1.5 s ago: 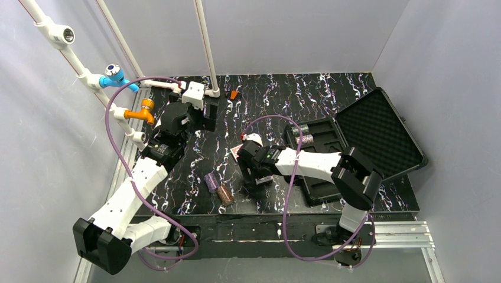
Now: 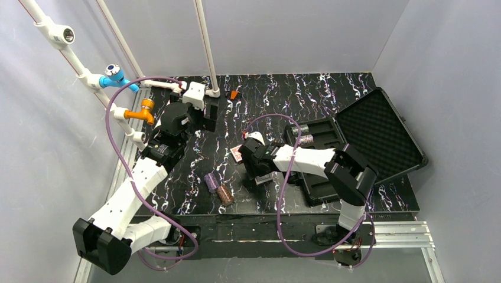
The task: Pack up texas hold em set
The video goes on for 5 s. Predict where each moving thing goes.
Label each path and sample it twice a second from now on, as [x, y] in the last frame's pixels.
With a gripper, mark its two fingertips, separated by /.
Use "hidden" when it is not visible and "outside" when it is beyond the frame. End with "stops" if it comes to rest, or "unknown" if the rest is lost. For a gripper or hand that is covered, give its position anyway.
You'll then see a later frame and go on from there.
blue card deck: [262, 173] [273, 159] [303, 153] [311, 155] stops
robot's right gripper: [254, 174]/[269, 168] [269, 150]/[287, 146] [297, 153]/[315, 149] [304, 152]/[322, 148] [302, 156]/[319, 151] [304, 156]/[321, 151] [303, 158]/[319, 153] [303, 158]/[320, 154] [302, 159]/[322, 154] [298, 160]/[320, 154] [312, 147]/[329, 146]

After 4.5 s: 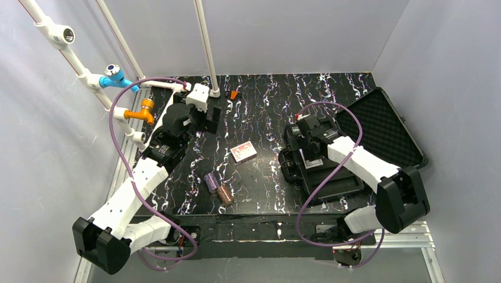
robot's right gripper: [300, 160]/[322, 154] [309, 149]/[327, 148] [321, 148]/[332, 148] [320, 152]/[331, 152] [319, 154]/[329, 154] [319, 153]/[334, 153] [316, 147]/[328, 148] [310, 154]/[320, 155] [308, 152]/[320, 152] [304, 155]/[313, 155] [303, 155]/[312, 155]

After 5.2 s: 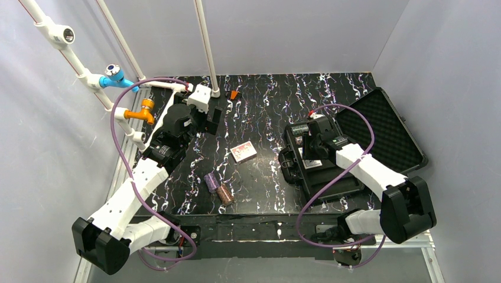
red card deck: [243, 152] [243, 152] [243, 152] [243, 152] [243, 152] [244, 153] [244, 157] [241, 161] [238, 163] stops
robot's left gripper: [192, 105]/[216, 115] [192, 105]/[216, 115] [193, 106]/[217, 116] [194, 106]/[217, 116] [190, 106]/[214, 115] [190, 105]/[213, 114] [189, 105]/[213, 115] [189, 105]/[213, 115] [190, 106]/[213, 115] [183, 105]/[208, 113] [179, 103]/[205, 110]
robot's right gripper: [303, 155]/[312, 155] [294, 155]/[309, 153] [265, 155]/[283, 149] [248, 155]/[266, 147] [236, 134]/[248, 130] [243, 139]/[251, 136] [254, 149]/[262, 146] [255, 158]/[262, 155] [253, 167]/[264, 161] [248, 167]/[262, 152] [238, 160]/[253, 146]

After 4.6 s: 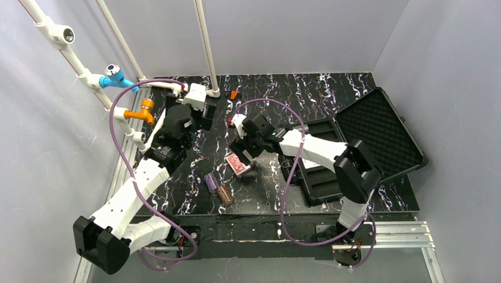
red card deck: [238, 163] [239, 164] [239, 164] [239, 164] [239, 164] [239, 164] [240, 163] [240, 163] [245, 160] [263, 153] [297, 146]
robot's right gripper: [240, 160]/[254, 145] [233, 165]/[249, 152] [231, 163]/[248, 152] [231, 166]/[246, 155] [231, 167]/[245, 157] [231, 168]/[245, 158] [231, 168]/[245, 158] [232, 167]/[245, 158] [239, 163]/[253, 153] [272, 147]/[288, 139] [299, 146]/[316, 138]

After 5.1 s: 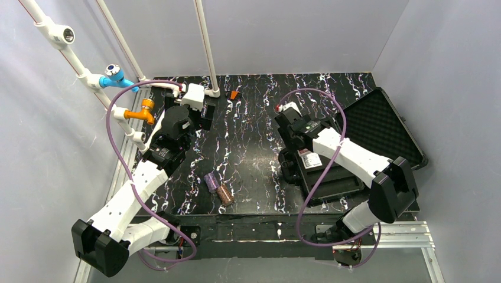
blue card deck: [310, 157] [310, 157] [310, 157] [310, 157] [310, 157] [310, 157] [303, 156] [293, 154] stops
red card deck: [301, 145] [311, 146] [321, 147] [332, 148] [334, 150] [335, 151] [329, 149] [320, 147] stops
black poker case: [352, 148] [352, 148] [352, 148] [352, 148] [352, 148] [352, 148] [345, 147] [335, 146] [333, 147] stops
green chip stack: hidden hidden hidden [300, 129] [300, 129] [300, 129] [294, 128] [285, 127] stops
red and white chip stack: hidden hidden hidden [305, 140] [305, 140] [305, 140] [298, 139] [289, 138] stops
robot's right gripper: [296, 145]/[313, 138] [317, 142]/[333, 133] [330, 143]/[346, 134] [330, 148]/[346, 139] [330, 151]/[345, 142] [329, 152]/[344, 143] [318, 150]/[333, 143] [311, 150]/[327, 143] [311, 150]/[326, 144] [303, 150]/[324, 142] [304, 129]/[322, 127]

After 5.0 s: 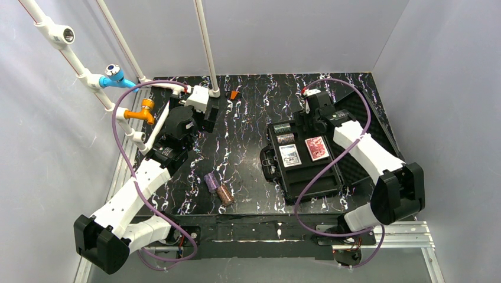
robot's right gripper: [302, 134]/[321, 130] [311, 128]/[325, 128] [315, 133]/[325, 132] [317, 136]/[324, 136] [315, 136]/[329, 137] [321, 136]/[333, 137] [322, 146]/[331, 147] [322, 145]/[330, 146] [321, 145]/[328, 147] stops

